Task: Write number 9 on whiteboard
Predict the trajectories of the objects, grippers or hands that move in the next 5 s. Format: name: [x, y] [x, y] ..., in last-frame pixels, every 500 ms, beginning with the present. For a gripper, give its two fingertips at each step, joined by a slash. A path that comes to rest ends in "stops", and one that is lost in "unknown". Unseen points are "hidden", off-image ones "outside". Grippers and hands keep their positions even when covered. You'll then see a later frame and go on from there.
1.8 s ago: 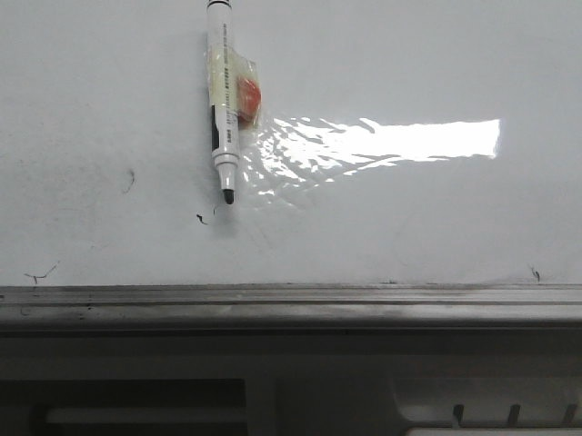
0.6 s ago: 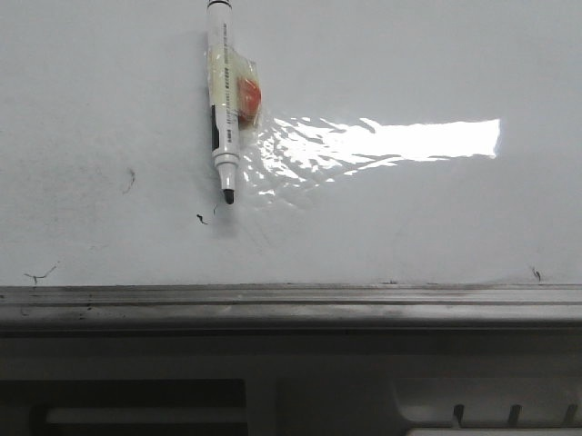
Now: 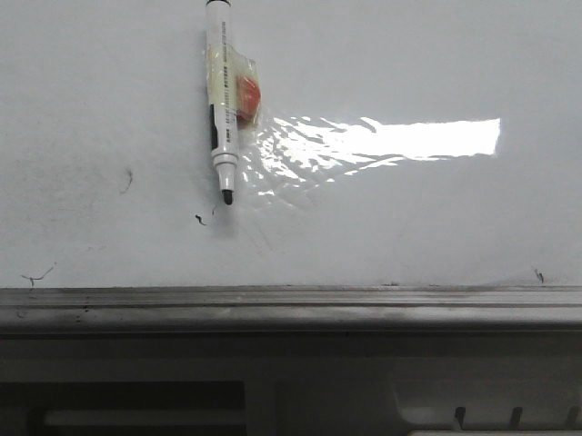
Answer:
white marker with taped red magnet: [228, 96] [228, 96] [228, 96] [228, 96] [245, 106] [249, 91] [242, 63] [247, 55] [329, 42] [463, 25] [468, 12]
left gripper: outside outside [164, 130]/[99, 179] [250, 122]/[180, 164] [260, 180]/[218, 183] [234, 233]/[225, 198] [220, 235]/[224, 187] [224, 224]/[227, 176] outside outside outside
right gripper: outside outside outside outside outside outside [300, 0]/[336, 5] [228, 0]/[276, 2] outside outside outside

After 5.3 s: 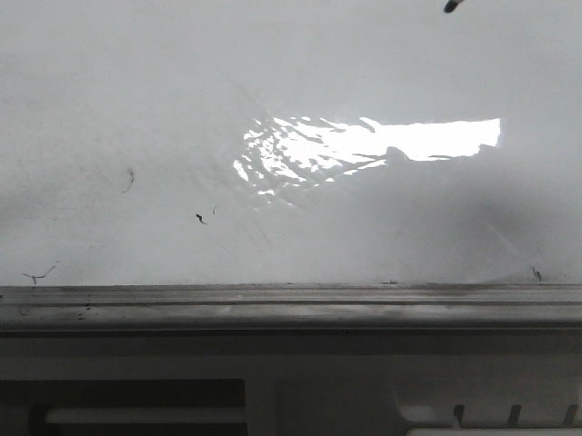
white marker with taped red magnet: [453, 5] [414, 19] [406, 45] [378, 79] [398, 48] [391, 99] [368, 103] [336, 57] [369, 89] [371, 102] [366, 116]
left gripper: outside outside outside outside outside outside outside [201, 61]/[190, 31] [377, 103]/[353, 87] [367, 138]/[347, 117] [362, 159]/[342, 136]
right gripper: outside outside [372, 9]/[395, 9] [334, 47]/[356, 44] outside outside [346, 84]/[368, 77] outside outside [284, 16]/[323, 23] [280, 23]/[318, 41]

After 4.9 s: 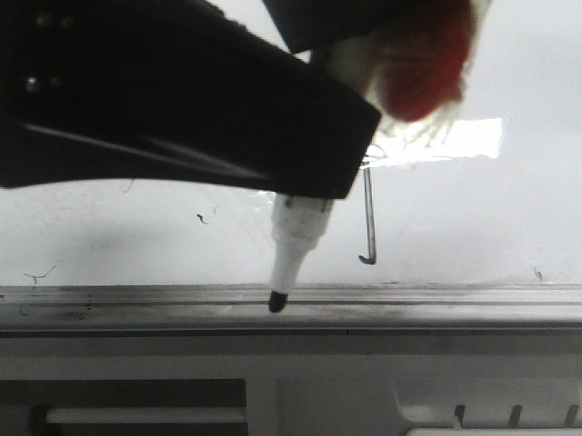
white marker with taped red magnet: [368, 114] [359, 127] [272, 154] [176, 129] [187, 138] stops
left gripper: [363, 156]/[344, 133] [356, 173]/[336, 150] [275, 214]/[264, 200] [187, 78]/[187, 160] [217, 89]/[201, 170] [227, 75]/[237, 161] [113, 20]/[30, 53] outside outside outside outside

